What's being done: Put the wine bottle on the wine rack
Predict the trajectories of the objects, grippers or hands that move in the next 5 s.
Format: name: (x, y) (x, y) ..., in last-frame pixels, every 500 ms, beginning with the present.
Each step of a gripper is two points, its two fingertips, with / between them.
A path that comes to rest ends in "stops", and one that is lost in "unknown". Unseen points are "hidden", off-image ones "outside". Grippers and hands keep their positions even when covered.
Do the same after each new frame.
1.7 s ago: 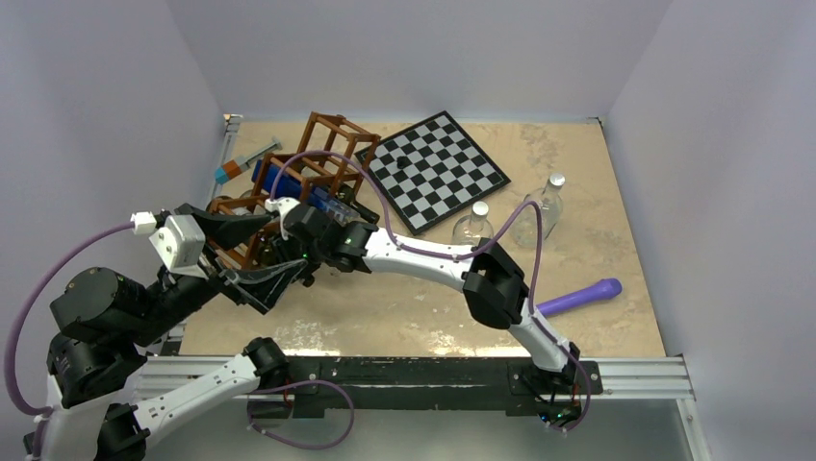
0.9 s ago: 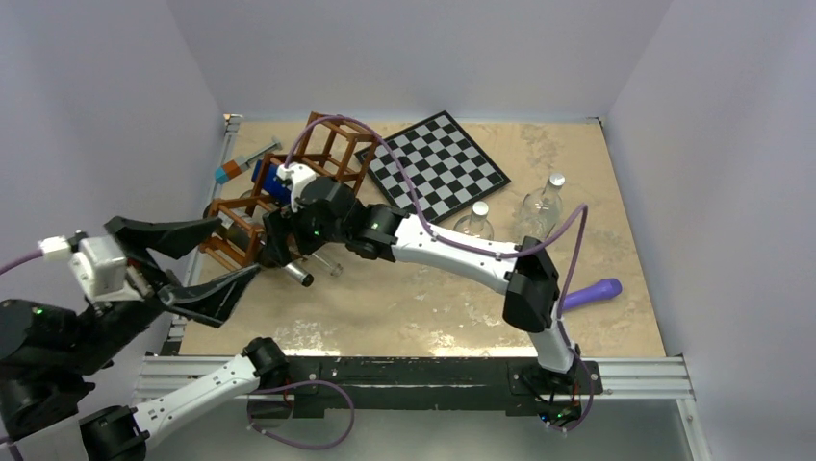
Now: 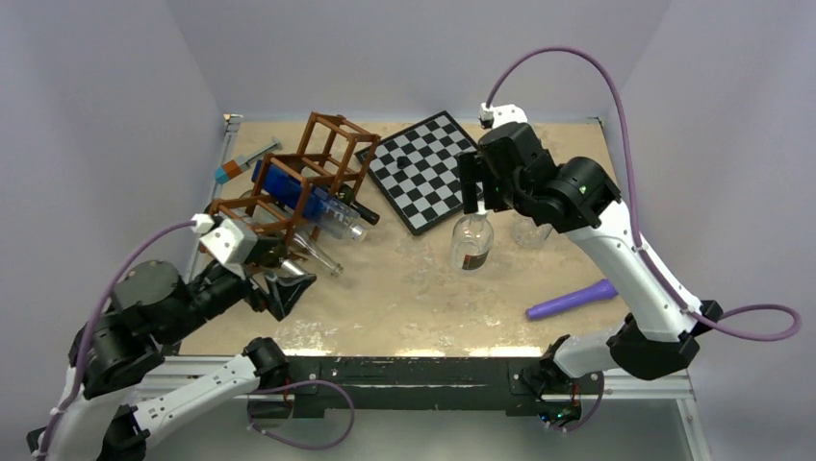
clear square bottle with label: (473, 241) (473, 241) (473, 241) (473, 241) (464, 243) (432, 252) (412, 261) (409, 271) (407, 275) (401, 270) (399, 267)
robot's left gripper: (282, 240)/(316, 273) (328, 246)/(363, 267) (334, 233)/(369, 256) (358, 228)/(387, 258) (359, 233)/(387, 264) (358, 232)/(390, 258) (359, 252)/(392, 268) (359, 263)/(391, 273) (358, 269)/(389, 279) (353, 269)/(385, 278) (346, 257)/(380, 265)
robot's right gripper: (468, 196)/(511, 186) (461, 228)/(495, 218) (462, 223)/(489, 217) (463, 227)/(487, 223) (470, 226)/(484, 224) (442, 237)/(454, 238) (426, 253)/(434, 255) (431, 282)/(438, 280) (431, 302)/(438, 299) (422, 316)/(432, 310) (421, 309)/(431, 302)

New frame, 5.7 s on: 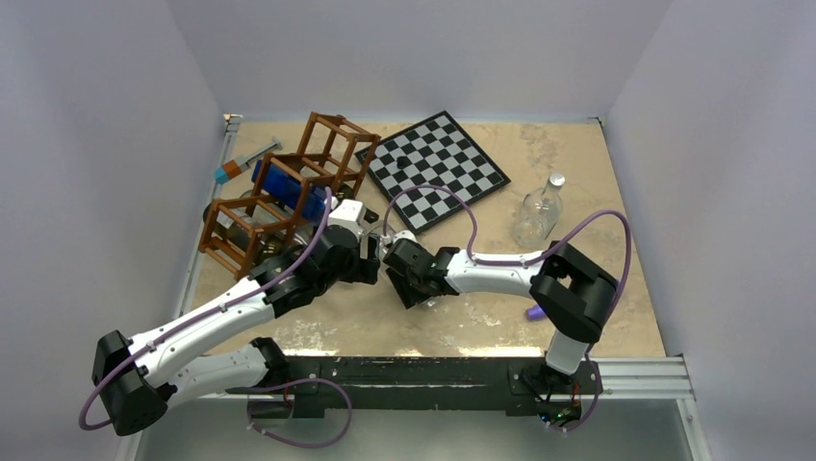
clear square bottle with label: (400, 266) (400, 266) (412, 260) (430, 248) (409, 206) (362, 138) (325, 132) (306, 140) stops
robot's left gripper: (343, 255)/(377, 262) (342, 256)/(376, 263) (333, 252)/(368, 259) (326, 238)/(363, 245) (300, 213)/(342, 221) (236, 186)/(284, 190) (219, 202)/(268, 204) (212, 205)/(261, 206) stops
robot's right gripper: (409, 299)/(425, 289) (409, 295)/(420, 289) (429, 296)/(440, 290) (449, 289)/(461, 283) (450, 256)/(463, 250) (395, 183)/(407, 174) (349, 172)/(358, 164) (332, 173)/(340, 165) (339, 178)/(347, 166) (321, 166)/(342, 138) (354, 131)/(387, 103)

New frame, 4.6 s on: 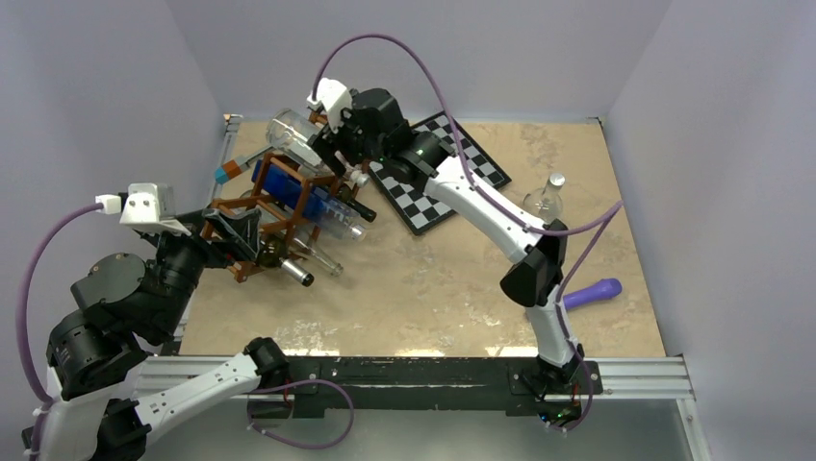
clear round glass bottle: (538, 214) (538, 214) (538, 214) (538, 214) (538, 214) (536, 216) (457, 227) (424, 239) (407, 251) (403, 261) (405, 269)
robot's left gripper: (208, 209)/(257, 209) (214, 211)/(262, 212) (238, 213)/(284, 219) (245, 213)/(290, 221) (230, 221)/(275, 226) (230, 224)/(275, 228) (246, 223)/(291, 230) (265, 224)/(309, 234) (270, 225)/(314, 235) (273, 223)/(317, 234) (277, 225)/(321, 236)
robot's right gripper: (322, 157)/(346, 128) (387, 134)/(424, 109) (515, 179)/(560, 172) (535, 196)/(573, 198) (537, 194)/(563, 199) (541, 195)/(555, 197) (484, 203)/(496, 206) (435, 223)/(445, 225) (419, 231)/(431, 229) (409, 259)/(420, 252) (424, 279)/(435, 270)

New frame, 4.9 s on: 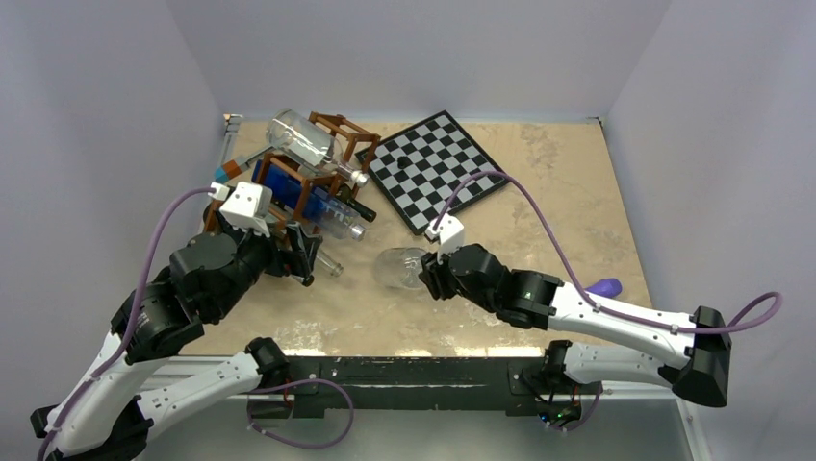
clear round glass bottle: (405, 269) (403, 274) (401, 273) (396, 271) (394, 269) (393, 265) (400, 259) (404, 243) (399, 215) (360, 169) (271, 179)
robot's left gripper: (277, 225)/(320, 236) (281, 225)/(324, 236) (282, 226)/(325, 238) (286, 226)/(329, 238) (289, 226)/(331, 238) (288, 226)/(330, 239) (288, 226)/(330, 239) (286, 226)/(328, 239) (277, 224)/(320, 236) (249, 214)/(294, 225) (196, 214)/(245, 217)
robot's right gripper: (422, 275)/(433, 267) (443, 316)/(452, 307) (437, 323)/(446, 315) (424, 323)/(441, 310) (414, 317)/(433, 303) (412, 306)/(422, 300) (410, 302)/(421, 296) (425, 290)/(436, 284) (426, 265)/(438, 258) (391, 218)/(403, 210) (312, 220)/(321, 210)

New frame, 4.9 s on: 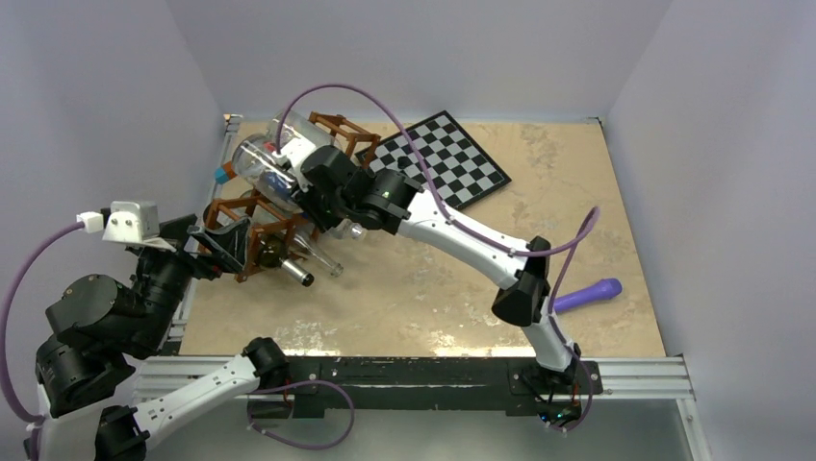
clear round glass bottle: (270, 176) (270, 198) (260, 191) stops
robot's left gripper: (197, 214)/(247, 217) (196, 216)/(246, 218) (197, 216)/(247, 219) (201, 216)/(252, 219) (203, 216)/(254, 220) (213, 216)/(261, 224) (224, 214)/(271, 222) (231, 210)/(279, 218) stops
robot's right gripper: (312, 215)/(322, 204) (311, 234)/(320, 224) (294, 229)/(304, 220) (281, 223)/(302, 201) (283, 217)/(313, 188) (368, 180)/(405, 157) (352, 199)/(382, 185) (337, 183)/(360, 171) (339, 183)/(361, 169) (346, 184)/(355, 177) (352, 180)/(362, 173)

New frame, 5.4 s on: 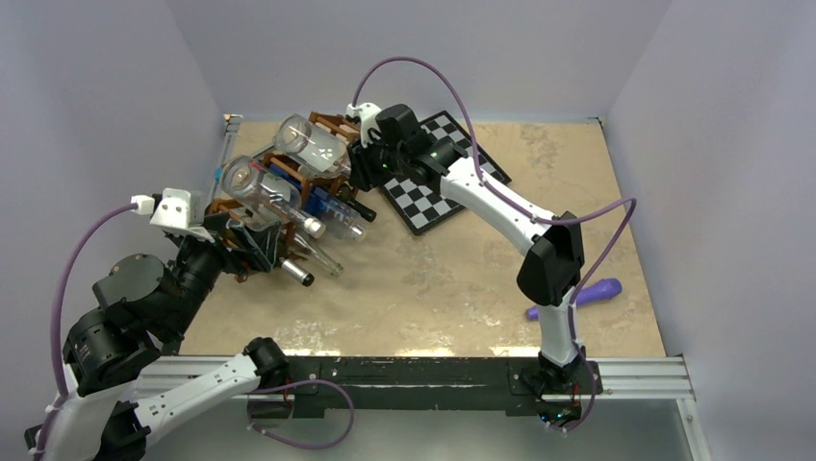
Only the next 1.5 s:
robot's left gripper: (231, 212)/(279, 220) (231, 212)/(278, 220) (214, 208)/(263, 217) (194, 243)/(240, 249)
robot's right gripper: (353, 183)/(363, 176) (349, 199)/(376, 180) (397, 186)/(431, 163) (499, 226)/(542, 209)

